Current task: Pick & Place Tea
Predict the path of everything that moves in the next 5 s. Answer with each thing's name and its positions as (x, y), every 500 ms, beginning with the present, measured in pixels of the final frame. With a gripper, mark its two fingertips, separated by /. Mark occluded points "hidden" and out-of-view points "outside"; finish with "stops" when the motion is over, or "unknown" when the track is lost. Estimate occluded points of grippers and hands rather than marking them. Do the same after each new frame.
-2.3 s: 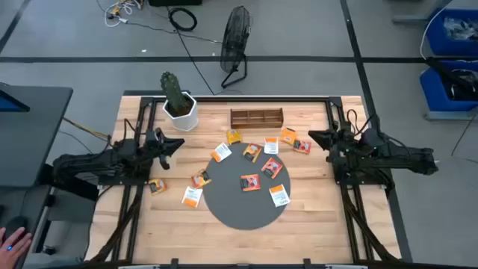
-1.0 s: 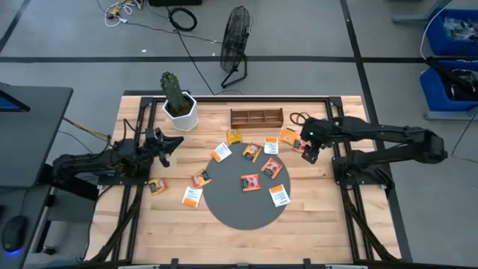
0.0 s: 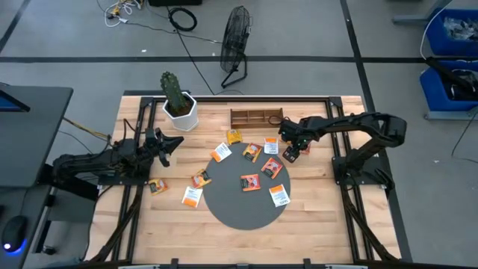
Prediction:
red-orange tea bag: (302, 146) (301, 147) (284, 143) (262, 137) (255, 123) (253, 101) (248, 102) (246, 102) (245, 103) (246, 113) (248, 123)
robot's left gripper: (184, 139)/(185, 139) (184, 139)/(185, 139) (183, 141)/(183, 141) (186, 137)/(186, 139) (206, 123)/(208, 131) (234, 110)/(237, 123) (243, 104)/(246, 116) (242, 102)/(246, 113) (243, 107)/(244, 109) (242, 111)/(243, 112) (245, 129)/(244, 130)
robot's right gripper: (292, 154)/(298, 146) (294, 150)/(294, 150) (282, 146)/(282, 146) (261, 133)/(261, 133) (258, 116)/(258, 116) (259, 98)/(259, 98) (254, 96)/(254, 96) (253, 98)/(253, 98) (252, 100)/(252, 100) (265, 99)/(264, 95) (266, 118)/(263, 111)

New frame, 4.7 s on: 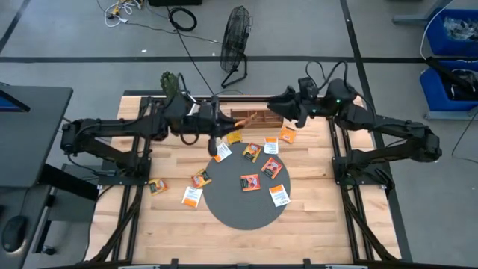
red-orange tea bag: (246, 120) (249, 124) (249, 125) (250, 122) (260, 104) (268, 99) (272, 109) stops
robot's left gripper: (244, 126)/(244, 127) (245, 129)/(244, 130) (245, 128)/(245, 129) (244, 126)/(244, 132) (233, 137)/(233, 145) (225, 144)/(226, 151) stops
robot's right gripper: (267, 106)/(265, 101) (264, 124)/(260, 115) (258, 127)/(256, 122) (259, 122)/(259, 122) (268, 101)/(268, 101) (272, 98)/(272, 98) (276, 111)/(276, 111) (274, 111)/(274, 111) (274, 111)/(274, 103) (280, 109)/(283, 101) (284, 136)/(287, 130)

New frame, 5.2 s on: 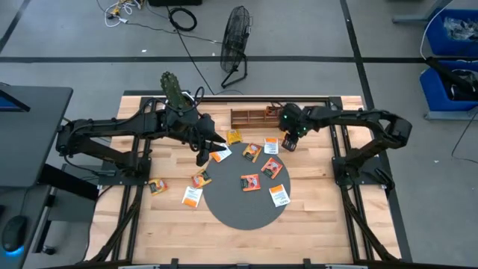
red-orange tea bag: (288, 135) (287, 135) (286, 136) (279, 134) (264, 123) (258, 124) (252, 124) (249, 124) (249, 123) (249, 128) (248, 135)
robot's left gripper: (226, 142)/(226, 149) (226, 142)/(226, 149) (226, 142)/(226, 149) (228, 140)/(228, 147) (238, 124)/(238, 133) (242, 117)/(241, 125) (245, 125)/(242, 132) (242, 132)/(238, 139) (243, 127)/(241, 132) (243, 130)/(243, 130) (238, 142)/(238, 142)
robot's right gripper: (287, 139)/(290, 134) (286, 143)/(290, 136) (290, 144)/(291, 142) (280, 143)/(280, 143) (270, 127)/(270, 127) (267, 127)/(267, 127) (257, 131)/(257, 131) (257, 131)/(257, 131) (256, 130)/(256, 130) (255, 128)/(252, 126) (265, 130)/(259, 122)

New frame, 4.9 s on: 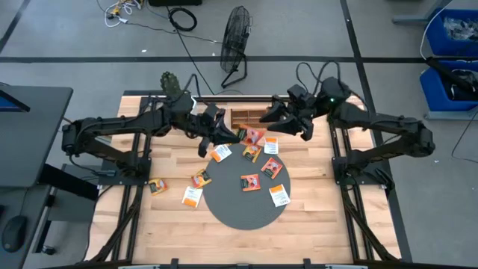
red-orange tea bag: (250, 135) (237, 136) (226, 140) (223, 147) (223, 149) (223, 148) (233, 137) (256, 116) (269, 115) (274, 111) (273, 113)
robot's left gripper: (240, 141)/(240, 141) (228, 143)/(228, 143) (215, 142)/(215, 142) (215, 149)/(215, 149) (215, 149)/(215, 149) (215, 147)/(215, 147) (212, 138)/(212, 143) (207, 130)/(209, 137) (213, 126)/(215, 133) (218, 123)/(220, 129) (220, 121)/(222, 128)
robot's right gripper: (267, 127)/(260, 120) (251, 131)/(249, 123) (231, 134)/(230, 126) (226, 144)/(225, 136) (223, 148)/(223, 140) (225, 146)/(225, 145) (235, 130)/(234, 129) (257, 111)/(257, 111) (272, 110)/(272, 110) (277, 107)/(277, 107) (275, 108)/(275, 108)

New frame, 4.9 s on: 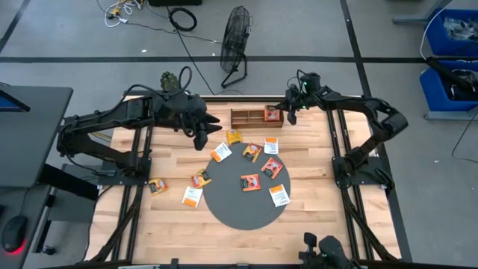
robot's right gripper: (275, 108)/(275, 108) (275, 106)/(275, 106) (277, 104)/(277, 104) (277, 107)/(277, 107) (278, 107)/(278, 105) (276, 106)/(277, 101) (282, 149)/(282, 145) (277, 165)/(279, 160) (275, 168)/(277, 163) (274, 169)/(275, 166) (271, 165)/(271, 164)

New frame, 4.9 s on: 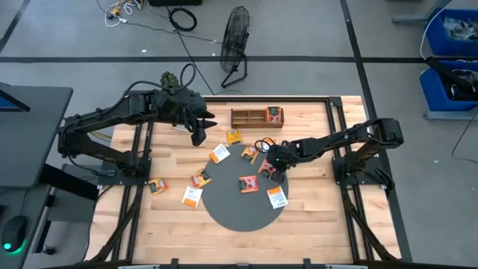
red-orange tea bag: (268, 170) (268, 170) (267, 169) (265, 162) (252, 119) (246, 100) (246, 98) (245, 99) (242, 104) (230, 131) (220, 145)
robot's left gripper: (215, 117)/(217, 124) (215, 117)/(217, 124) (215, 117)/(217, 124) (215, 117)/(217, 124) (222, 106)/(225, 112) (236, 105)/(240, 108) (243, 107)/(247, 109) (245, 107)/(247, 108) (241, 112)/(241, 112) (222, 139)/(222, 139) (211, 149)/(211, 149)
robot's right gripper: (273, 166)/(273, 166) (269, 169)/(271, 161) (270, 169)/(271, 163) (269, 162)/(269, 161) (251, 116)/(251, 116) (249, 99)/(250, 99) (248, 100)/(248, 100) (247, 101)/(247, 101) (246, 107)/(249, 104) (251, 131)/(252, 122) (223, 136)/(223, 127)

